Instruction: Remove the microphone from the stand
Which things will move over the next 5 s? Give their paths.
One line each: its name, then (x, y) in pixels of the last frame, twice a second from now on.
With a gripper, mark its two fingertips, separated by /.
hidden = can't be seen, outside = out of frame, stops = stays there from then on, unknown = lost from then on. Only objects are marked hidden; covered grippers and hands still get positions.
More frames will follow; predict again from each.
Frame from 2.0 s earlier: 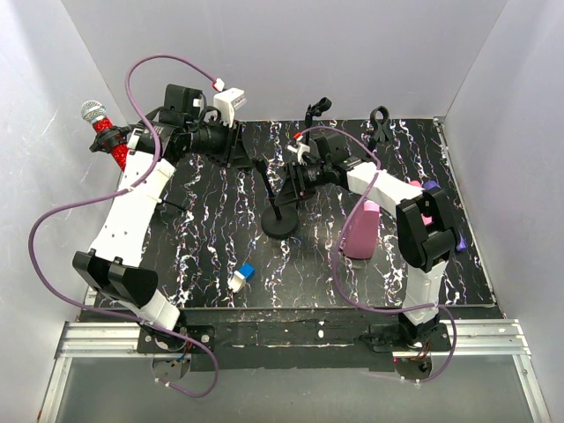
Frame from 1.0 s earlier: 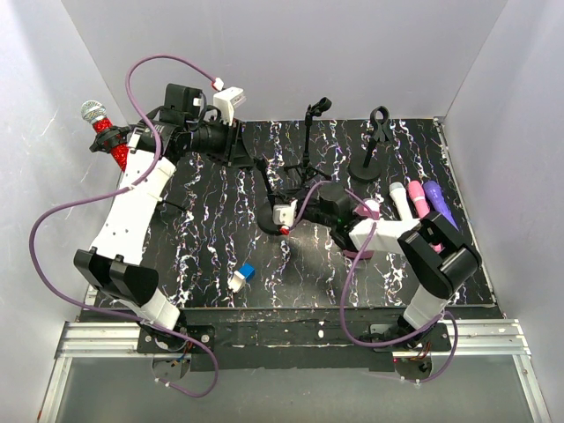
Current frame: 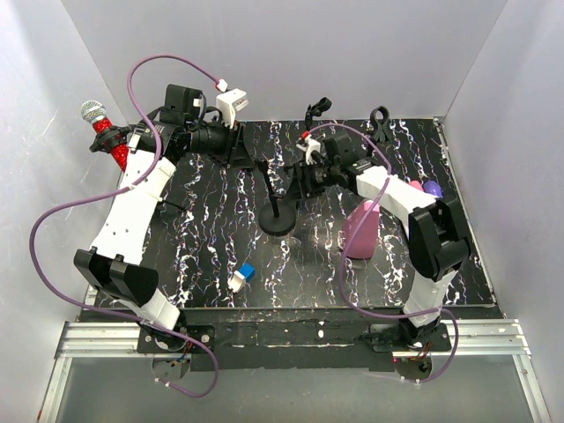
robot's right gripper: (283, 200)/(291, 198) (279, 196)/(287, 197) (280, 196)/(285, 197) (277, 197)/(282, 197) (279, 200)/(280, 200) (282, 203)/(284, 198) (283, 205)/(285, 187) (289, 197)/(294, 182) (286, 206)/(288, 198) (290, 205)/(290, 205) (292, 208)/(292, 200)

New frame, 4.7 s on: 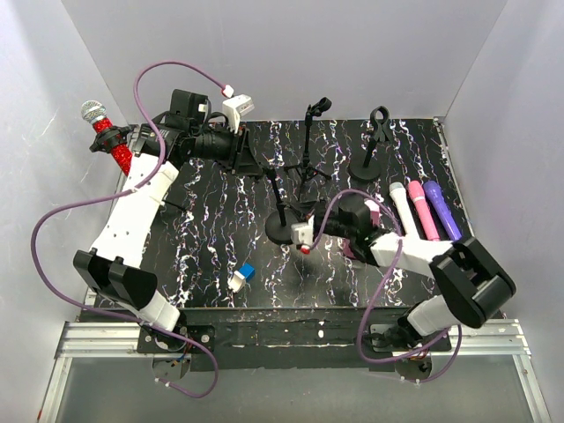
black round-base microphone stand: (279, 202) (279, 202) (279, 201) (279, 201) (278, 200) (279, 203) (281, 205) (276, 201) (270, 194) (275, 197) (276, 203)
robot's left gripper: (259, 169)/(262, 171) (259, 168)/(263, 171) (260, 168)/(263, 170) (260, 168)/(263, 170) (260, 168)/(263, 170) (267, 172)/(270, 173) (269, 181)/(273, 183) (256, 172)/(260, 173) (238, 162)/(242, 164) (257, 171)/(264, 175) (266, 189)/(274, 194)
robot's right gripper: (290, 207)/(290, 207) (293, 203)/(295, 189) (290, 205)/(296, 197) (284, 209)/(291, 205) (285, 206)/(287, 201) (289, 202)/(295, 180) (312, 171)/(329, 149) (323, 182)/(341, 162) (322, 183)/(339, 165) (331, 182)/(350, 165) (330, 182)/(348, 166)

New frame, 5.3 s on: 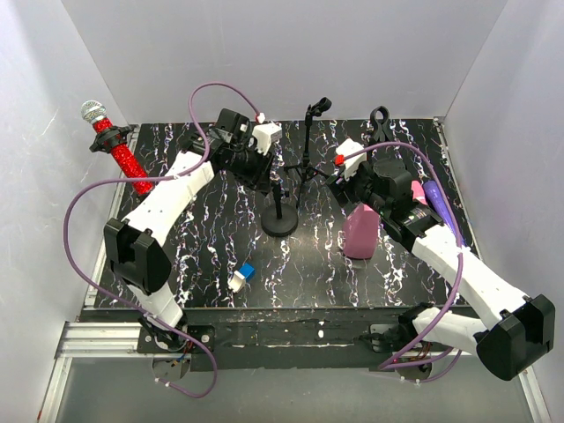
black round-base microphone stand: (278, 207) (252, 174) (242, 161) stops
small black tripod stand with clip: (308, 152) (308, 152) (308, 152) (308, 152) (308, 152) (311, 153) (313, 154) (299, 162) (287, 166) stops
robot's left gripper: (263, 185)/(269, 189) (238, 148)/(245, 151) (232, 134)/(251, 142) (280, 122)/(294, 139) (306, 115)/(317, 130) (315, 119)/(318, 123) (312, 108)/(323, 127) (322, 122)/(324, 127) (280, 128)/(287, 129) (270, 135)/(277, 133) (271, 136)/(278, 133)
robot's right gripper: (330, 182)/(348, 166) (328, 184)/(346, 167) (327, 185)/(345, 168) (338, 179)/(358, 166) (339, 185)/(359, 173) (337, 187)/(356, 175) (333, 189)/(352, 178) (332, 190)/(351, 179) (316, 185)/(333, 177) (288, 176)/(300, 178) (287, 180)/(294, 183)

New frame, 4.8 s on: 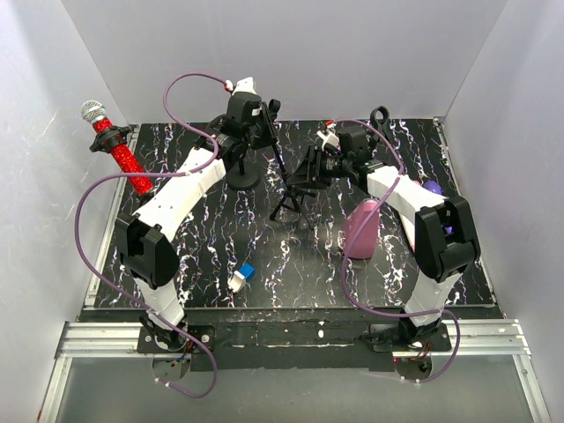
robot's right gripper: (288, 182)/(295, 185) (288, 178)/(288, 178) (291, 179)/(292, 177) (295, 174)/(303, 151) (298, 177)/(308, 176) (294, 177)/(300, 179) (292, 178)/(297, 180) (290, 183)/(290, 183) (286, 183)/(297, 167) (294, 168)/(307, 166) (290, 170)/(298, 172)

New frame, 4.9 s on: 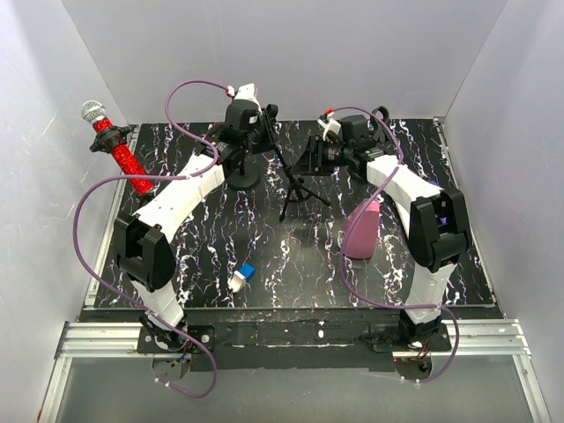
small black tripod stand with clip: (286, 165) (286, 167) (287, 171) (289, 177) (288, 172) (288, 148) (287, 141) (286, 149) stops
robot's left gripper: (272, 140)/(279, 138) (271, 143)/(278, 142) (277, 149)/(284, 148) (282, 152)/(289, 152) (281, 142)/(288, 144) (288, 116)/(295, 117) (286, 98)/(299, 101) (277, 90)/(305, 101) (254, 95)/(284, 114) (253, 120)/(279, 141) (252, 122)/(278, 144)
robot's right gripper: (291, 171)/(300, 173) (292, 171)/(292, 171) (297, 181)/(297, 181) (301, 187)/(304, 170) (310, 163)/(324, 142) (335, 154)/(355, 139) (344, 159)/(364, 146) (372, 132)/(394, 129) (379, 128)/(398, 129) (372, 126)/(388, 126) (367, 128)/(375, 127)

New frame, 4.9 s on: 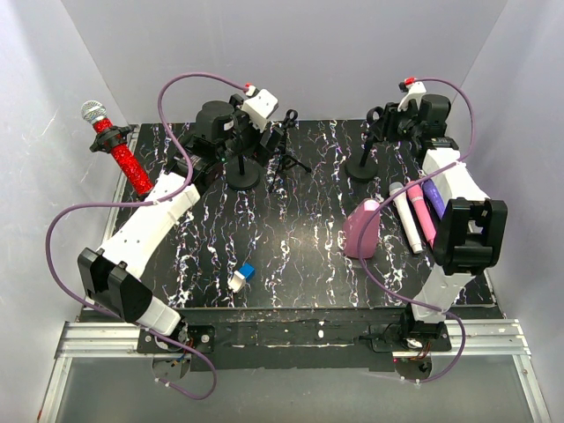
black round-base stand with ring clip: (368, 146) (342, 147) (327, 147) stops
red glitter microphone: (117, 148) (117, 148) (117, 148) (117, 148) (118, 148) (118, 148) (121, 147) (135, 147) (162, 160) (161, 150) (175, 159)
black tripod stand with shock mount: (139, 182) (139, 182) (139, 182) (139, 182) (139, 182) (139, 180) (141, 177) (147, 176) (164, 180) (176, 173) (193, 183)
robot's left gripper: (252, 122)/(278, 144) (246, 128)/(271, 150) (181, 107)/(216, 134) (51, 112)/(104, 112) (70, 120)/(102, 100) (92, 116)/(107, 102) (95, 112)/(113, 102) (137, 107)/(151, 101) (179, 123)/(189, 121) (185, 116)/(194, 117) (201, 127)/(209, 129)
robot's right gripper: (370, 127)/(378, 126) (336, 128)/(342, 125) (326, 122)/(345, 114) (329, 117)/(348, 110) (330, 133)/(349, 125) (334, 142)/(353, 131) (321, 144)/(337, 135) (324, 147)/(341, 132) (322, 148)/(338, 134) (320, 144)/(335, 132) (314, 133)/(329, 123)

